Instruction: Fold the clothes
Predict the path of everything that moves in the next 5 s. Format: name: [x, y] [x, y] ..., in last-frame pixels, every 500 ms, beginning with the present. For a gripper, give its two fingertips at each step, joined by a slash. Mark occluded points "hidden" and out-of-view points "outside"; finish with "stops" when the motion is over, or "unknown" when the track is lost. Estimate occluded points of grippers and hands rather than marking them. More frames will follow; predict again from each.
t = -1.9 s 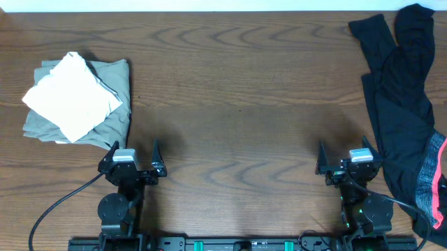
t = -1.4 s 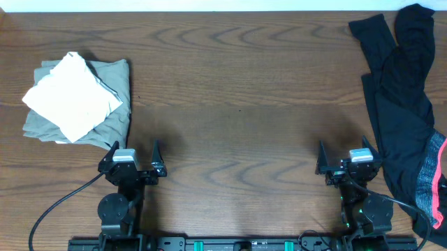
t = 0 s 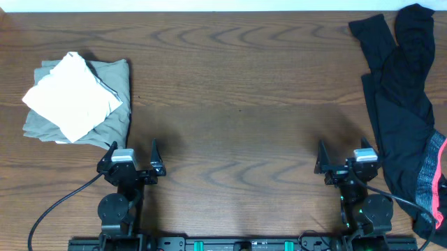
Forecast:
black leggings with red waistband: [408, 115] [408, 115] [408, 115] [408, 115] [408, 115] [408, 114] [409, 112] [398, 96] [341, 87] [326, 87] [323, 91]
robot's left gripper: [117, 144]/[155, 143] [121, 142]/[158, 142] [124, 137]/[162, 134] [128, 137]/[164, 133] [128, 138]/[164, 134] [128, 138]/[164, 134] [128, 138]/[164, 134] [128, 138]/[164, 133] [128, 139]/[164, 134] [129, 139]/[165, 134] [167, 127]/[195, 119]
robot's right gripper: [323, 140]/[361, 138] [325, 140]/[364, 139] [319, 125]/[357, 124] [389, 100]/[426, 119] [439, 131]/outside [434, 143]/outside [443, 138]/[443, 138] [416, 86]/[417, 86] [264, 93]/[269, 92] [273, 102]/[294, 100] [321, 120]/[349, 124]

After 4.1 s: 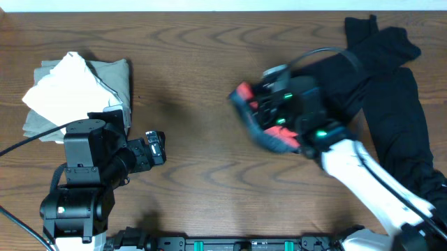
black leggings with red waistband: [330, 85] [326, 88] [322, 91] [318, 94] [276, 93] [252, 93] [254, 93] [254, 93] [253, 93] [247, 97] [238, 104]
robot's left gripper: [128, 139]/[164, 134] [132, 138]/[167, 135] [183, 123]/[210, 115] [210, 127]/[228, 116] [182, 93]/[182, 93] [161, 96]/[173, 78] [151, 137]/[178, 121] [172, 169]/[196, 150] [176, 172]/[197, 151] [193, 172]/[204, 161] [188, 180]/[189, 179]
robot's right gripper: [245, 104]/[256, 100] [293, 102]/[316, 101] [322, 120]/[350, 125] [322, 124]/[350, 128] stops

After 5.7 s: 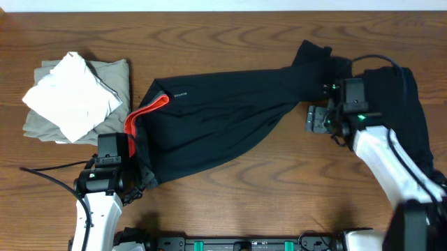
black leggings with red waistband: [224, 113] [222, 114] [221, 114] [220, 114] [220, 114] [219, 115] [216, 116] [215, 117] [214, 118] [213, 119] [217, 123]
robot's right gripper: [309, 115]/[336, 117] [300, 100]/[325, 99] [321, 79]/[322, 79] [316, 58]/[329, 58] [306, 89]/[334, 88] [310, 91]/[313, 91] [319, 58]/[320, 58] [285, 61]/[316, 58] [296, 81]/[325, 79] [295, 81]/[317, 80] [321, 114]/[322, 114]

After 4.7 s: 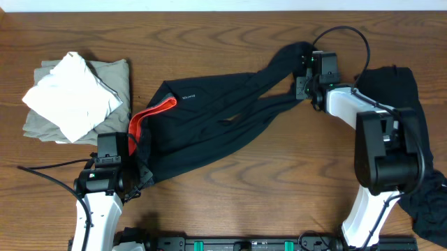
black leggings with red waistband: [212, 119] [221, 126] [225, 128] [226, 128] [227, 128] [232, 129] [236, 134] [239, 135] stops
robot's right gripper: [307, 85]/[307, 85] [335, 114]/[341, 114] [348, 115]/[367, 119] [356, 133]/[379, 141] [358, 132]/[368, 136] [378, 137]/[378, 137] [398, 151]/[398, 151] [397, 151]/[398, 152] [383, 126]/[394, 132] [373, 151]/[386, 157] [388, 154]/[401, 162]

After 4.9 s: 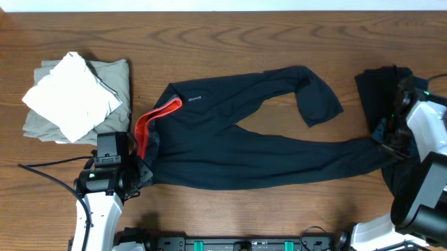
black leggings with red waistband: [240, 136] [240, 136] [240, 136] [241, 134] [246, 138] [247, 139] [247, 139] [246, 140] [245, 141] [250, 140] [253, 141]
robot's right gripper: [386, 151]/[399, 158] [388, 156]/[399, 163] [387, 165]/[387, 165] [405, 155]/[405, 155] [411, 167]/[417, 171] [384, 125]/[394, 131] [318, 105]/[335, 108] [302, 106]/[318, 107] [324, 111]/[324, 111] [369, 87]/[369, 87] [389, 84]/[398, 87]

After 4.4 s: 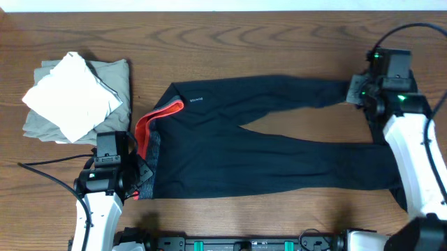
robot's left gripper: [137, 174]/[141, 171] [137, 174]/[141, 171] [141, 166]/[146, 163] [169, 122]/[182, 121] [180, 113]/[192, 114] [136, 94]/[149, 90] [146, 128]/[162, 124] [148, 171]/[164, 164] [151, 196]/[165, 184] [152, 200]/[161, 185] [147, 197]/[156, 182]
robot's right gripper: [364, 86]/[364, 86] [389, 84]/[390, 84] [373, 101]/[392, 106] [363, 107]/[381, 112] [362, 107]/[380, 112] [361, 110]/[378, 115] [365, 134]/[383, 142] [362, 157]/[380, 170] [354, 171]/[371, 184] stops

